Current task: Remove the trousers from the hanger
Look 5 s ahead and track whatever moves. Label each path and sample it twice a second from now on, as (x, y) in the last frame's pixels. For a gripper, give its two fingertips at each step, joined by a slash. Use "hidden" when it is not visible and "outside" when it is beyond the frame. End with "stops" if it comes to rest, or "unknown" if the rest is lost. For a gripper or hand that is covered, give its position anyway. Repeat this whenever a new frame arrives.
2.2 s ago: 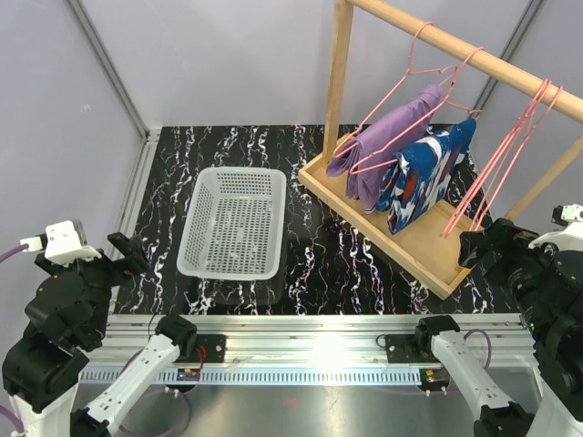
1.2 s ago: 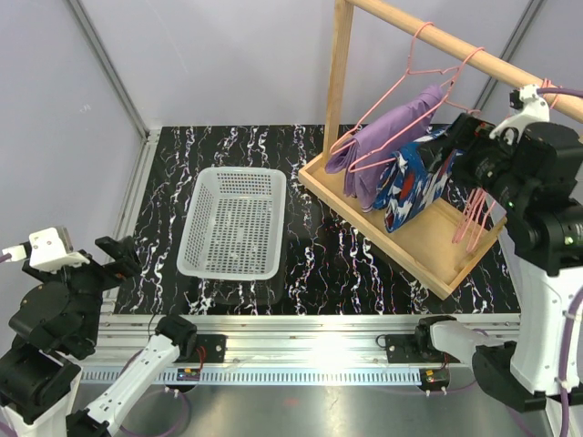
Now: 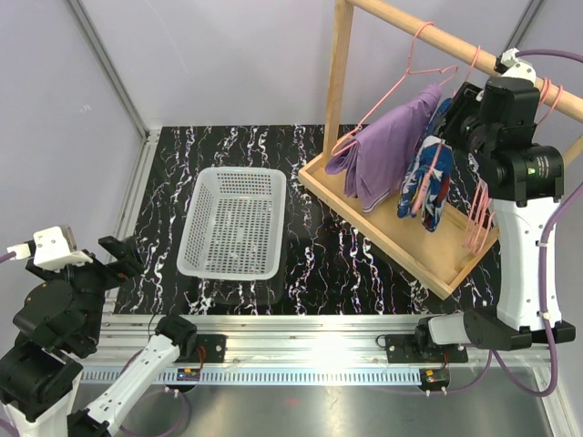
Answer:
blue patterned trousers: (426, 168) (432, 163) (442, 171) (447, 178) (444, 163) (446, 147) (444, 153) (429, 185) (399, 229) (414, 229) (439, 223)
pink wire hanger: (445, 135) (456, 135) (465, 138) (474, 138) (481, 126) (491, 121) (492, 139) (474, 179) (448, 227) (460, 219) (481, 210)
pink wire hanger: (398, 96) (399, 100) (404, 103) (408, 104) (407, 103) (403, 103) (400, 102) stops
robot's left gripper: (87, 250)/(131, 236) (91, 249)/(134, 236) (94, 249)/(137, 237) (94, 250)/(137, 237) (94, 250)/(137, 238) (93, 249)/(136, 237) (106, 239)/(149, 231) (160, 193)/(200, 197) (232, 208)/(262, 227) (317, 237)/(351, 269) (383, 250)/(417, 285)
robot's right gripper: (438, 122)/(456, 129) (449, 140)/(453, 142) (451, 153)/(452, 153) (463, 154)/(463, 154) (466, 141)/(466, 141) (467, 135)/(467, 135) (472, 149)/(472, 149) (450, 199)/(451, 199) (429, 241)/(430, 241) (439, 224)/(439, 224) (455, 217)/(455, 217)

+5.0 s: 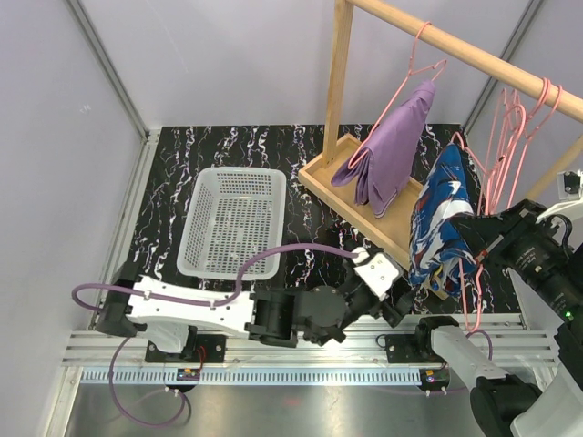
blue patterned trousers: (441, 223) (431, 221) (434, 217) (431, 214) (428, 211) (428, 209) (427, 204) (410, 207) (392, 209) (374, 207) (346, 180)
pink wire hanger: (482, 209) (480, 204) (476, 196) (469, 193) (465, 190) (465, 187) (464, 186) (454, 194) (442, 201) (432, 206) (431, 203)
robot's left gripper: (383, 250)/(417, 285) (393, 242)/(429, 273) (403, 226)/(439, 253) (409, 218)/(443, 240) (400, 216)/(432, 237) (403, 207)/(436, 228) (416, 205)/(436, 217) (412, 208)/(413, 208) (375, 194)/(375, 195) (367, 197)/(368, 198) (316, 165)/(316, 166)
robot's right gripper: (455, 217)/(455, 217) (449, 210)/(449, 210) (443, 204)/(444, 204) (439, 200)/(439, 200) (437, 198)/(438, 198) (435, 194)/(436, 194) (433, 195)/(433, 195) (430, 198)/(430, 198) (423, 220)/(423, 220) (421, 227)/(422, 227) (421, 227)/(421, 227)

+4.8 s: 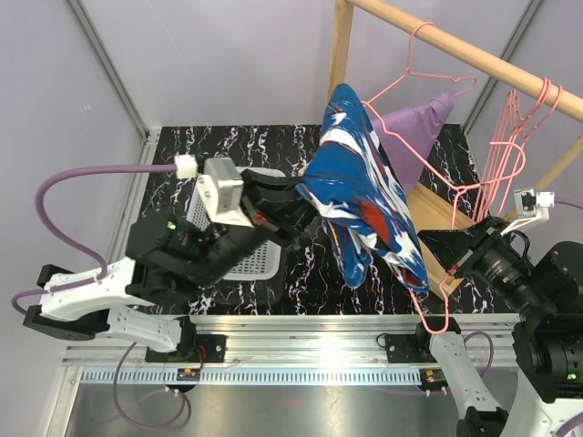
blue patterned trousers: (362, 188) (316, 162) (148, 182) (197, 203) (202, 218) (192, 226) (222, 234) (234, 225) (239, 228) (239, 226) (241, 223)
pink wire hanger: (432, 206) (428, 199) (435, 178) (443, 153) (446, 157) (443, 160) (442, 165) (438, 169) (428, 170) (432, 168) (445, 171)
robot's left gripper: (335, 176)/(336, 177) (261, 139)/(262, 139) (133, 146)/(134, 146) (176, 182)/(177, 182) (176, 194)/(177, 194) (175, 198)/(176, 198) (225, 203)/(225, 203) (251, 201)/(252, 201) (258, 207)/(258, 207) (256, 203)/(257, 202) (256, 192)/(265, 187)
robot's right gripper: (422, 230)/(422, 230) (424, 217)/(425, 217) (430, 197)/(430, 197) (441, 175)/(441, 175) (442, 177)/(442, 177) (439, 179)/(439, 179) (438, 184)/(438, 184) (436, 188)/(436, 188) (429, 189)/(429, 189) (429, 186)/(429, 186) (439, 188)/(439, 188)

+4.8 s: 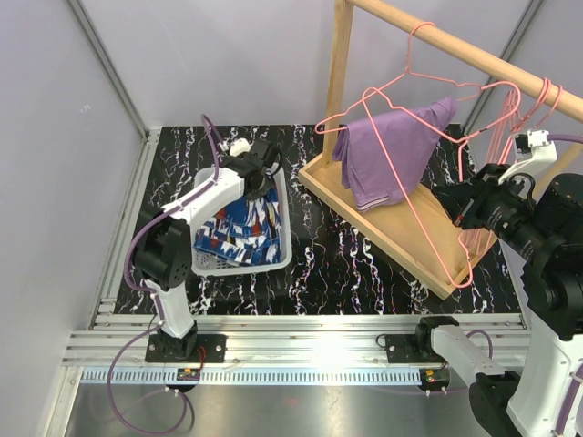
pink wire hanger: (437, 170) (461, 173) (505, 161) (532, 146) (527, 155) (521, 162) (516, 165) (510, 161) (508, 157) (503, 153) (505, 153)
pink wire hanger: (400, 88) (400, 88) (400, 88) (400, 88) (400, 89) (400, 90) (400, 90) (400, 90) (400, 90) (400, 90) (410, 101)
robot's left gripper: (258, 193)/(258, 193) (244, 189)/(270, 174) (213, 177)/(247, 169) (205, 209)/(239, 207) (205, 211)/(238, 210) (192, 213)/(227, 212) (151, 219)/(190, 215) (136, 233)/(176, 228) (140, 237)/(179, 234) (147, 239)/(186, 237) (148, 240)/(187, 239)
robot's right gripper: (435, 187)/(435, 187) (455, 187)/(455, 187) (497, 178)/(498, 178) (509, 160)/(509, 160) (494, 171)/(495, 171) (469, 170)/(504, 187) (485, 191)/(528, 204) (413, 143)/(442, 145) (378, 91)/(406, 108) (359, 78)/(393, 94) (388, 114)/(397, 118)

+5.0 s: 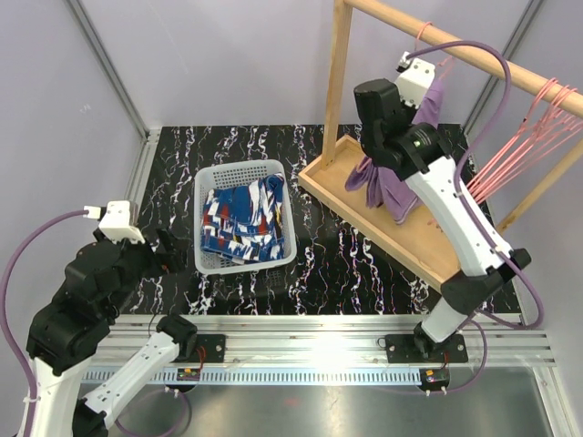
purple trousers: (398, 155) (394, 153) (390, 154) (388, 152) (390, 150) (395, 149) (394, 148) (389, 184) (393, 193) (402, 191) (407, 187)
pink wire hanger: (506, 153) (503, 153) (506, 156) (504, 156) (507, 159) (512, 162) (508, 161) (511, 162) (514, 164) stops
pink wire hanger: (411, 102) (423, 109) (421, 110) (421, 104) (423, 94) (422, 87) (421, 89) (414, 117) (421, 119) (434, 115) (446, 112)
robot's left gripper: (148, 240)/(187, 239) (152, 242)/(189, 242) (150, 244)/(188, 243) (147, 244)/(186, 245) (147, 244)/(185, 245) (159, 242)/(196, 244) (184, 228)/(219, 231) (221, 204)/(254, 213) (297, 237)/(331, 263) (342, 249)/(374, 278) (363, 235)/(396, 261)
robot's right gripper: (390, 115)/(399, 119) (414, 128)/(420, 130) (410, 127)/(419, 131) (414, 131)/(414, 131) (425, 102)/(425, 102) (424, 98)/(424, 98) (425, 98)/(425, 98) (420, 137)/(420, 137) (415, 141)/(415, 141) (433, 131)/(433, 131) (440, 129)/(440, 129)

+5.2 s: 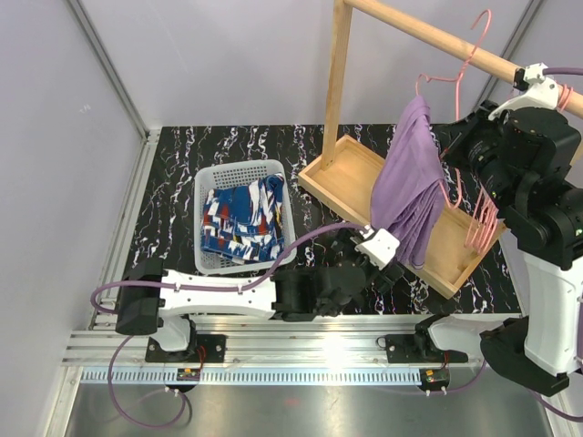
purple trousers: (408, 185) (412, 185) (408, 185) (406, 185) (401, 188) (401, 188) (394, 187) (384, 194) (365, 195) (304, 182) (202, 198)
pink wire hanger: (450, 112) (455, 112) (450, 111) (443, 113) (432, 118) (423, 124) (417, 127) (408, 147) (395, 180) (397, 190) (401, 188)
robot's left gripper: (361, 231)/(394, 256) (354, 219)/(387, 241) (363, 214)/(398, 233) (368, 222)/(402, 242) (369, 196)/(406, 211) (380, 178)/(419, 192) (393, 177)/(408, 184) (392, 179)/(392, 179) (361, 149)/(361, 149) (277, 85)/(277, 85) (185, 125)/(185, 125)
robot's right gripper: (443, 130)/(443, 130) (446, 130)/(446, 130) (439, 129)/(439, 129) (435, 127)/(435, 127) (427, 135)/(427, 135) (417, 140)/(417, 140) (410, 145)/(410, 145) (411, 157)/(411, 157) (391, 193)/(391, 193) (390, 210)/(390, 210) (403, 203)/(403, 203)

